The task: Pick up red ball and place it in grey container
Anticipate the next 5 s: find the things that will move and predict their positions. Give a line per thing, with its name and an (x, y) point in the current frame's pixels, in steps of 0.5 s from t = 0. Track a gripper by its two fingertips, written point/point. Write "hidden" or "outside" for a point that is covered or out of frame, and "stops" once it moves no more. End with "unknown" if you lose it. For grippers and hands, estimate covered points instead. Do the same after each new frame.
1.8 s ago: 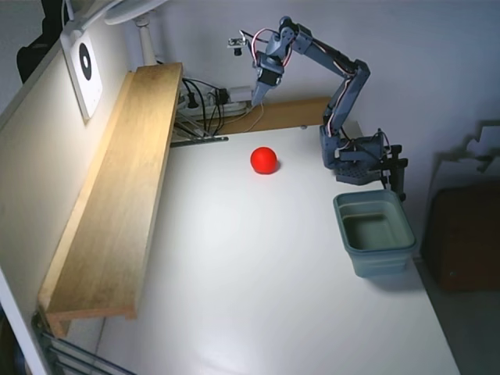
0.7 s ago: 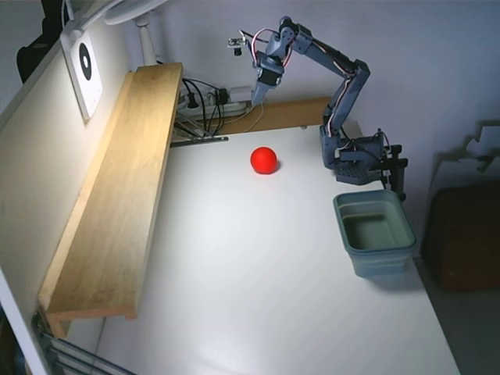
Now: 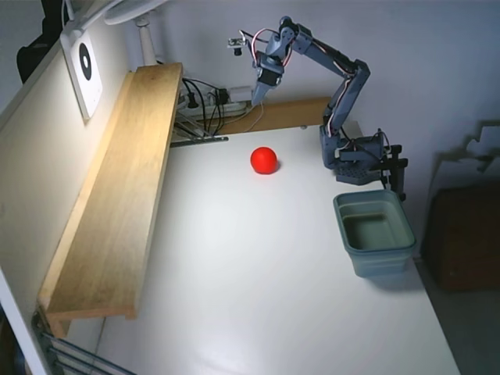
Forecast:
gripper: (253, 106)/(253, 106) (253, 105)/(252, 120) (253, 103)/(250, 117) (256, 96)/(247, 110) (259, 92)/(247, 105) (259, 93)/(247, 107) (251, 99)/(239, 113) (251, 99)/(238, 113) (252, 111)/(240, 125) (254, 124)/(242, 139) (256, 137)/(244, 151)

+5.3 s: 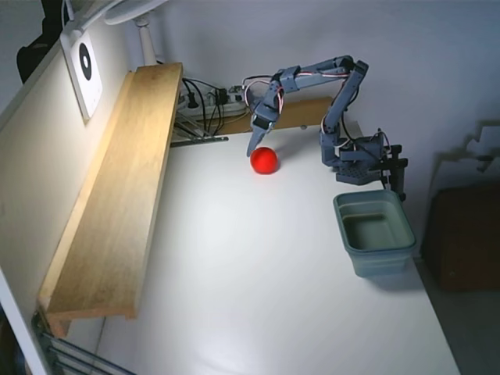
red ball: (263, 160) (263, 160) (264, 160) (263, 159) (263, 159) (267, 155) (266, 150) (263, 138) (257, 115) (252, 102) (253, 112)
gripper: (257, 143)/(245, 158) (259, 157)/(248, 172) (258, 162)/(247, 177) (258, 163)/(250, 174) (258, 163)/(250, 174) (261, 159)/(254, 169) (262, 157)/(254, 167) (259, 147)/(251, 157) (253, 120)/(245, 129) (250, 103)/(241, 112) (242, 121)/(242, 131)

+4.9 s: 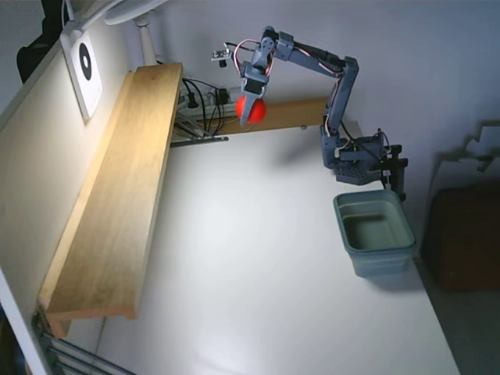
red ball: (251, 109) (262, 126) (288, 138) (333, 145) (360, 145) (362, 157) (364, 169) (374, 220) (376, 244) (380, 242) (381, 243)
gripper: (243, 116)/(241, 127) (249, 137)/(258, 147) (276, 154)/(295, 162) (321, 164)/(349, 167) (349, 165)/(378, 164) (351, 178)/(379, 177) (352, 193)/(382, 192) (352, 190)/(396, 189) (341, 191)/(383, 191) (302, 179)/(332, 183) (264, 157)/(279, 163)

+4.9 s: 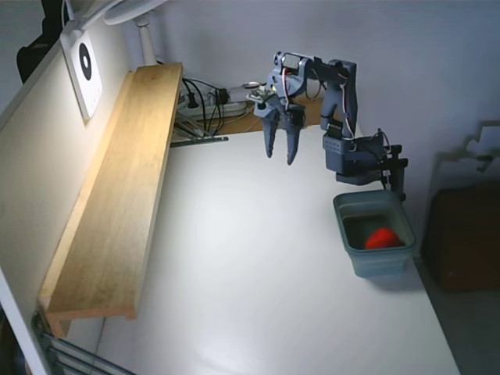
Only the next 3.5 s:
gripper: (270, 162)/(289, 168) (250, 137)/(256, 141) (248, 117)/(249, 118) (251, 107)/(251, 108) stops

